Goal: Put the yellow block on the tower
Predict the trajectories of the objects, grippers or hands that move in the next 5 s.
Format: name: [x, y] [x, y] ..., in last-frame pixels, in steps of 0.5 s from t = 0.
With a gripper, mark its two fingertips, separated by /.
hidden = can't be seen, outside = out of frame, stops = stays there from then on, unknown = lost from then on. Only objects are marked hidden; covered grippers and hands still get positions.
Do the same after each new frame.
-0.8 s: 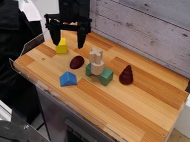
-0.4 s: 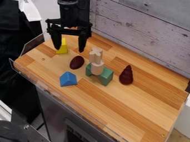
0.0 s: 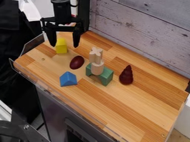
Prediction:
yellow block: [61, 46] [61, 46] [61, 45] [68, 39] [79, 25] [87, 28] [91, 35] [92, 41] [93, 44] [95, 46] [96, 47]
black robot gripper: [53, 46]/[76, 47] [53, 48]/[74, 48] [54, 50]/[71, 49] [61, 44]/[76, 44] [71, 31]/[88, 32] [78, 33]/[95, 36] [82, 41]/[99, 44] [83, 46]/[100, 50] [84, 49]/[101, 53] [85, 51]/[102, 55] [87, 52]/[104, 57]

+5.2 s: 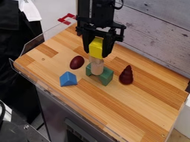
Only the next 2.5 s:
black robot gripper: [87, 53]/[104, 58] [85, 50]/[104, 54] [84, 45]/[106, 50] [79, 25]/[104, 30] [60, 16]/[86, 18] [58, 24]/[83, 26]

